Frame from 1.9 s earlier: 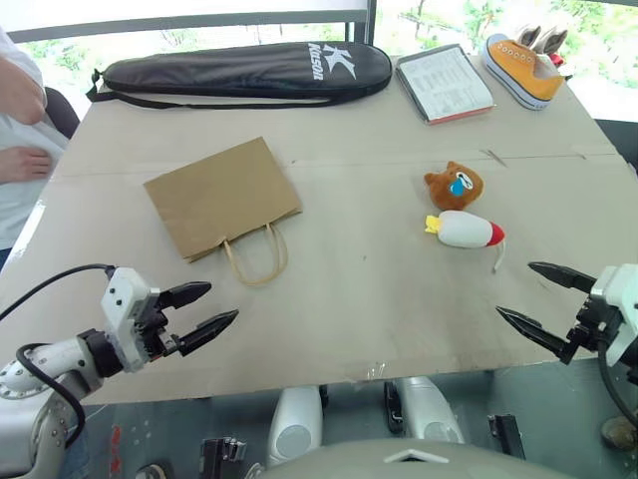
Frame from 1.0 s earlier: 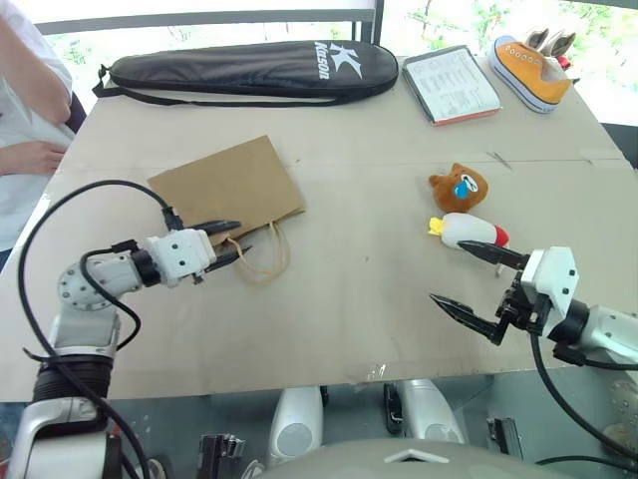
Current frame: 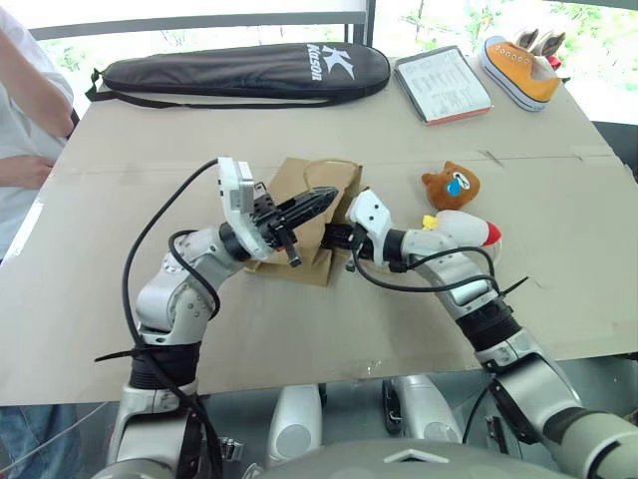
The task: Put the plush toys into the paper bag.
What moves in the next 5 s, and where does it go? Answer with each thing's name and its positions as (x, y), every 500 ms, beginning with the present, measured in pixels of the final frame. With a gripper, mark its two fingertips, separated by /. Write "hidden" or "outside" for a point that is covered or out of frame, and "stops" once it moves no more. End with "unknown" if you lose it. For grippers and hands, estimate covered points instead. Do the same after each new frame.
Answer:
brown paper bag: (302, 221) (304, 217) (304, 202) (321, 184) (323, 182) (324, 182) (314, 191) (307, 194) (300, 195) (297, 197) (298, 202)
brown bear plush: (451, 187) (447, 186) (451, 187) (454, 187) (450, 186) (450, 186) (452, 185) (451, 185) (443, 185) (412, 186) (324, 200)
white and red rocket plush: (462, 229) (458, 228) (462, 229) (465, 229) (460, 224) (412, 194) (329, 195) (314, 200) (314, 203) (311, 203) (306, 207)
left gripper: (335, 190)/(338, 193) (325, 148)/(328, 151) (298, 112)/(301, 116) (303, 130)/(306, 133) (319, 131)/(322, 134) (325, 127)/(328, 130) (342, 130)/(345, 133) (330, 136)/(333, 138) (317, 139)/(320, 141) (314, 136)/(317, 139) (324, 134)/(327, 137)
right gripper: (305, 229)/(304, 235) (297, 220)/(293, 230) (309, 193)/(294, 218) (394, 189)/(360, 231) (459, 214)/(441, 236) (427, 186)/(419, 200) (326, 178)/(321, 202) (385, 168)/(368, 199) (452, 175)/(439, 199) (420, 189)/(416, 196) (328, 203)/(325, 211)

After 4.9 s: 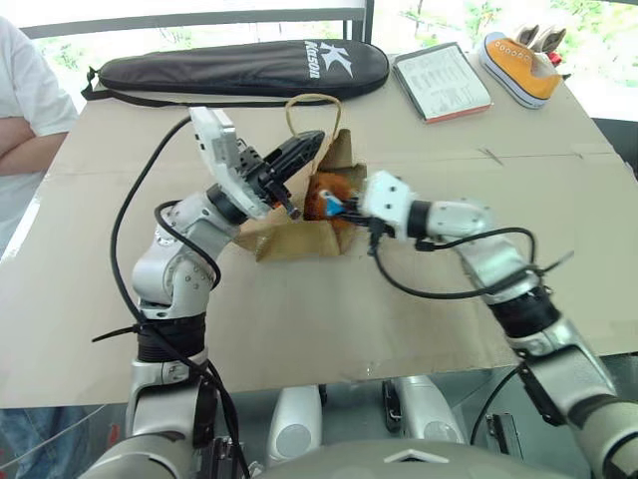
brown paper bag: (299, 202) (294, 205) (268, 193) (264, 199) (279, 201) (277, 190) (292, 207) (289, 213) (286, 219) (289, 218) (296, 222)
brown bear plush: (329, 199) (305, 208) (284, 208) (288, 213) (295, 213) (310, 195) (313, 197) (313, 203) (312, 210) (314, 207) (321, 211)
white and red rocket plush: (308, 207) (296, 208) (275, 201) (273, 204) (285, 207) (295, 201) (307, 210) (306, 216) (305, 222) (308, 220) (314, 223)
left gripper: (322, 131)/(325, 134) (334, 148)/(337, 151) (331, 156)/(334, 159) (306, 163)/(309, 166) (280, 128)/(283, 131) (272, 91)/(276, 95) (273, 95)/(277, 99) (274, 108)/(278, 111) (276, 121)/(280, 124) (278, 123)/(282, 126) (288, 128)/(292, 132)
right gripper: (334, 202)/(331, 210) (305, 207)/(302, 216) (288, 205)/(285, 214) (311, 203)/(306, 239) (371, 188)/(348, 225) (413, 221)/(390, 226) (398, 229)/(388, 231) (394, 212)/(386, 215) (390, 196)/(384, 199) (395, 200)/(389, 203) (390, 195)/(384, 198)

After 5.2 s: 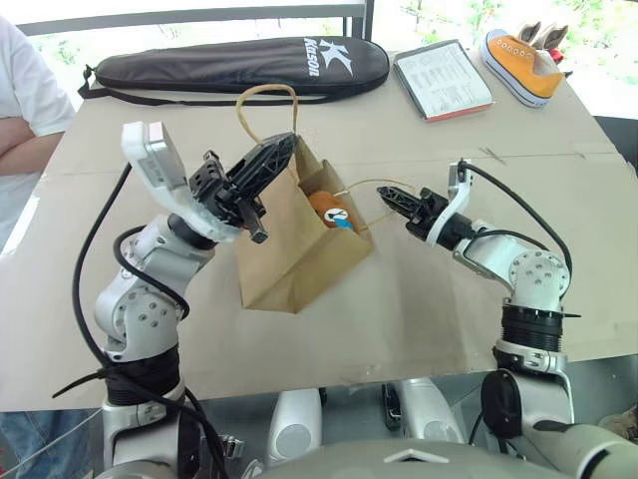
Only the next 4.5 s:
brown paper bag: (298, 227) (330, 190) (344, 208) (346, 208) (348, 208) (354, 190) (352, 187) (363, 202) (348, 206) (343, 207)
brown bear plush: (325, 216) (340, 184) (348, 203) (348, 203) (349, 202) (353, 179) (348, 175) (364, 190) (357, 194) (354, 195)
white and red rocket plush: (317, 227) (353, 198) (373, 215) (374, 215) (375, 214) (366, 196) (364, 193) (378, 203) (366, 210) (362, 212)
left gripper: (294, 133)/(298, 137) (284, 111)/(288, 114) (311, 146)/(314, 149) (282, 144)/(303, 172) (296, 217)/(319, 247) (318, 205)/(349, 236) (311, 201)/(341, 223) (311, 210)/(322, 218) (289, 186)/(307, 221) (240, 232)/(265, 260)
right gripper: (383, 187)/(377, 190) (399, 108)/(393, 111) (398, 164)/(392, 167) (440, 165)/(414, 190) (395, 232)/(392, 238) (332, 232)/(330, 238) (335, 229)/(332, 236) (422, 243)/(419, 250) (452, 254)/(449, 262) (480, 253)/(472, 267)

